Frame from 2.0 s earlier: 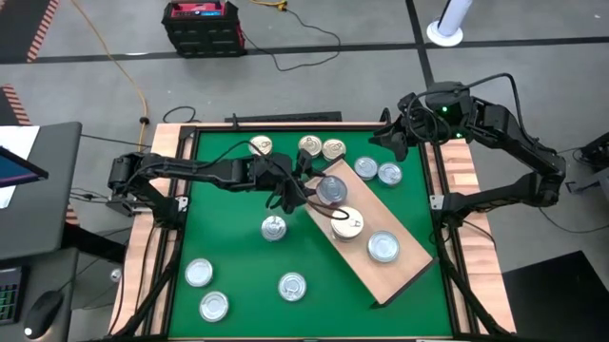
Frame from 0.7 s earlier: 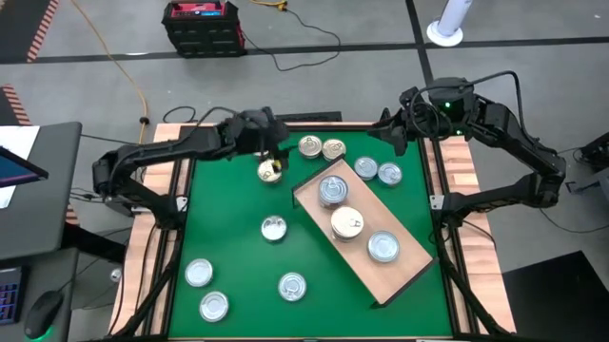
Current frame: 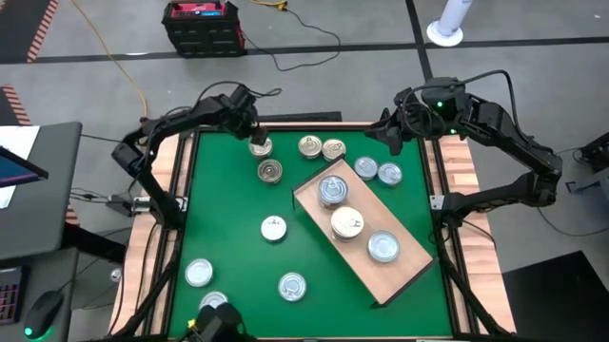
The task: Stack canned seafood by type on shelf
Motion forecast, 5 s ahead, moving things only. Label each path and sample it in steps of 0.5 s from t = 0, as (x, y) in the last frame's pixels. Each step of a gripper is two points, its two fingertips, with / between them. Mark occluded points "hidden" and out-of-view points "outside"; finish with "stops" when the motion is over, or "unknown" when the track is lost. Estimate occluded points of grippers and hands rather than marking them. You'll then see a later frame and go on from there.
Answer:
pink-label gold-lid can: (260, 146) (255, 147) (250, 148) (245, 148) (244, 146) (243, 143) (242, 140) hidden hidden hidden hidden
robot's left gripper: (250, 137)/(261, 141) (248, 137)/(254, 138) (244, 143)/(249, 143) (238, 156)/(238, 156) (230, 147)/(230, 147) (231, 137)/(245, 142) (228, 131)/(249, 127) (228, 142)/(246, 132) (233, 144)/(252, 136) (232, 147)/(250, 141) (234, 145)/(245, 143)
robot's right gripper: (364, 134)/(369, 127) (364, 134)/(369, 127) (364, 133)/(369, 126) (364, 133)/(369, 126) (364, 134)/(369, 126) (364, 134)/(369, 126) (361, 127)/(365, 118) (358, 129)/(362, 120) (352, 139)/(354, 130) stops

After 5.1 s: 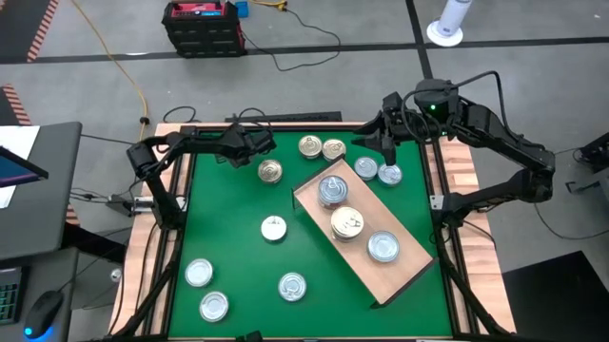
pink-label gold-lid can: hidden hidden hidden (305, 176) (326, 206) (343, 213) (346, 216) stops
robot's left gripper: (234, 146)/(245, 143) (249, 143)/(259, 147) (266, 139)/(273, 150) (292, 168)/(293, 183) (313, 196)/(311, 209) (338, 201)/(333, 210) (339, 205)/(334, 213) (340, 206)/(334, 217) (341, 199)/(334, 216) (340, 195)/(332, 212) (341, 191)/(334, 210)
robot's right gripper: (351, 141)/(353, 132) (351, 134)/(354, 125) (353, 130)/(357, 124) (356, 154)/(361, 151) (360, 152)/(365, 151) (360, 151)/(364, 149) (360, 151)/(364, 149) (360, 150)/(364, 148) (360, 149)/(364, 147) stops

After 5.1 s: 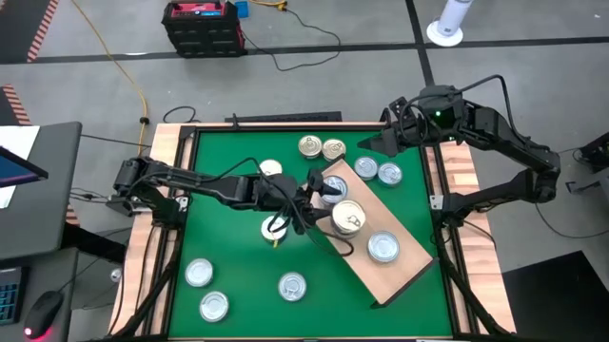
blue-label gold-lid can: (269, 172) (269, 172) (269, 172) (269, 172) (270, 172) (270, 171) (266, 169) (259, 166) stops
robot's left gripper: (341, 193)/(333, 212) (340, 194)/(331, 212) (316, 186)/(310, 209) (256, 192)/(260, 209) (248, 169)/(258, 173) (255, 169)/(262, 171) (256, 169)/(257, 169) (243, 169)/(243, 169) (241, 151)/(243, 153) (259, 141)/(266, 155) (262, 148)/(262, 164)
robot's right gripper: (358, 145)/(362, 143) (358, 145)/(362, 143) (368, 146)/(372, 143) (369, 141)/(374, 137) (368, 140)/(373, 136) (368, 140)/(373, 136) (368, 139)/(372, 135) (368, 139)/(373, 135) (367, 137)/(371, 132) stops

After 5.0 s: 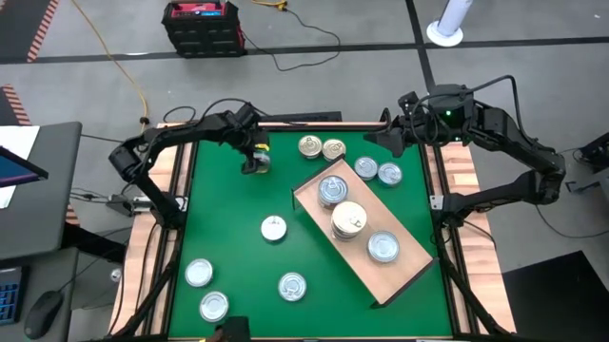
blue-label gold-lid can: (259, 162) (257, 165) (273, 158) (298, 165) (320, 185) (339, 202) (345, 204) stops
robot's left gripper: (262, 148)/(262, 164) (250, 158)/(250, 167) (268, 146)/(270, 152) (296, 183)/(293, 185) (321, 198)/(324, 197) (330, 209)/(333, 208) (332, 206)/(337, 206) (334, 211)/(339, 211) (334, 211)/(339, 213) (335, 204)/(341, 206) (339, 196)/(345, 199)

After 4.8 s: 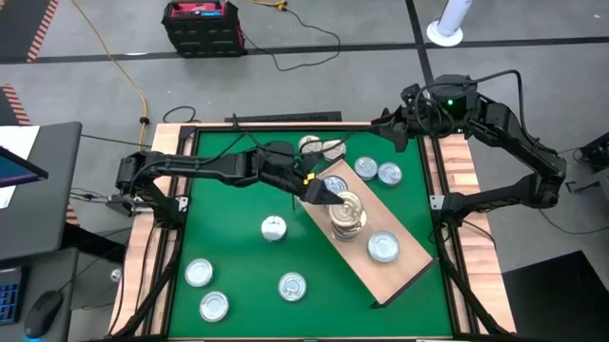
robot's left gripper: (339, 198)/(344, 201) (339, 197)/(345, 200) (339, 197)/(345, 200) (340, 196)/(345, 199) (340, 195)/(345, 200) (340, 193)/(345, 197) (340, 192)/(345, 196) (340, 192)/(345, 196) (343, 179)/(347, 186) (338, 192)/(335, 203) (338, 194)/(336, 213)
robot's right gripper: (366, 129)/(370, 123) (367, 139)/(369, 133) (353, 183)/(354, 174) (340, 192)/(340, 182) (344, 197)/(344, 187) (350, 202)/(350, 193) (354, 203)/(354, 198) (356, 201)/(356, 200) (357, 199)/(357, 198) stops

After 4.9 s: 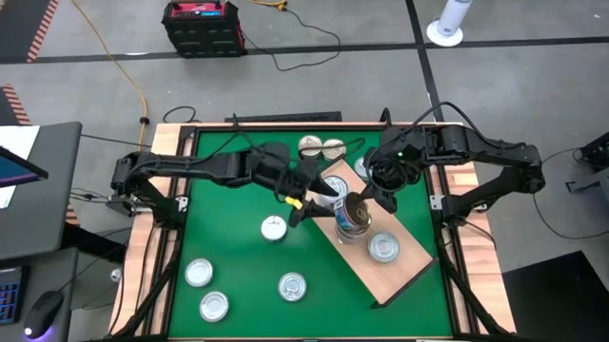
pink-label gold-lid can: (354, 221) (355, 223) (369, 225) (390, 227) stops
blue-label gold-lid can: (351, 212) (351, 210) (354, 223) (367, 254) (377, 257) (377, 257) (379, 259) (380, 262) stops
gold pull-tab can: (351, 228) (352, 229) (366, 231) (384, 234) stops
silver can: (383, 247) (383, 247) (392, 251) (406, 257) stops
robot's left gripper: (338, 196)/(335, 213) (336, 191)/(336, 211) (340, 197)/(340, 216) (328, 188)/(328, 208) (329, 227)/(329, 246) (348, 239)/(349, 260) (366, 236)/(371, 257) (370, 247)/(373, 268) (363, 256)/(364, 276) (352, 261)/(351, 283) (352, 260)/(351, 282)
robot's right gripper: (360, 198)/(360, 197) (362, 195)/(362, 194) (363, 196)/(363, 195) (361, 192)/(361, 191) (352, 193)/(352, 192) (373, 185)/(375, 179) (389, 200)/(390, 187) (395, 210)/(394, 196) (406, 253)/(402, 237) (389, 280)/(392, 263) (402, 276)/(407, 259)

